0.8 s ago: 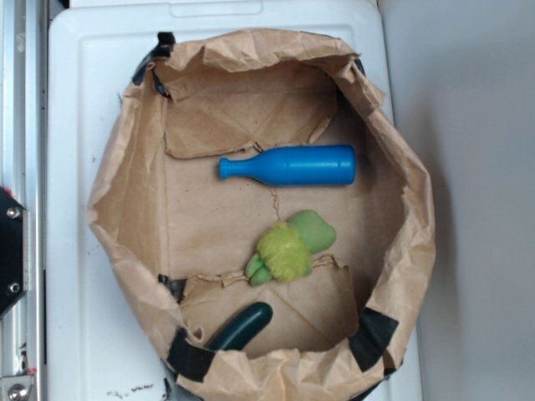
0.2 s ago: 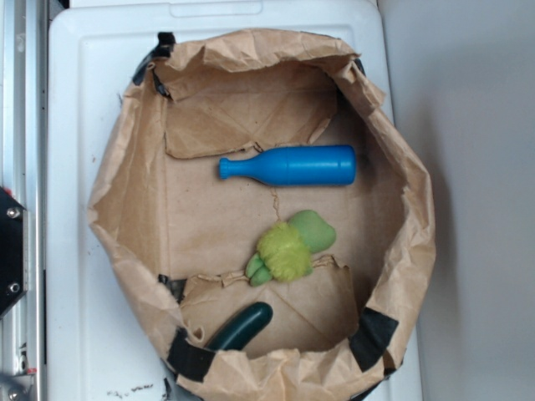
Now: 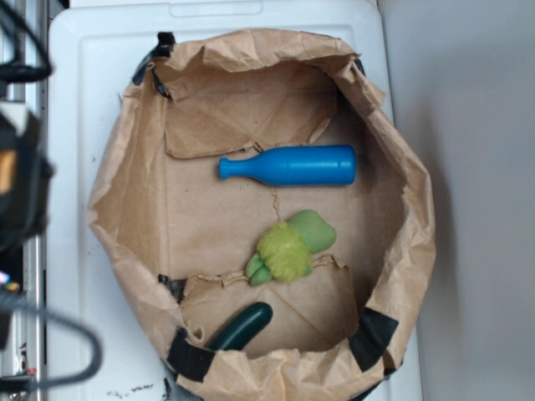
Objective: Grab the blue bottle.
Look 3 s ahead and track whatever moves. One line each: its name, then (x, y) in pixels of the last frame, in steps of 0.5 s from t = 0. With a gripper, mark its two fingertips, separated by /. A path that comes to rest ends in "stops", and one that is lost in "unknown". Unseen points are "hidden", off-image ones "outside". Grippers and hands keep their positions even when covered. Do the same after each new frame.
blue plastic bottle: (290, 165) (290, 165) (290, 165) (290, 165) (290, 170) (286, 179) (259, 197)
green plush toy: (291, 246) (291, 246) (291, 246) (291, 246) (297, 250) (286, 255) (201, 259)
black robot gripper: outside outside (146, 119)/(141, 191) (228, 134)/(222, 199) (287, 138)/(280, 199) (330, 141)/(323, 200) (331, 155)/(323, 208)

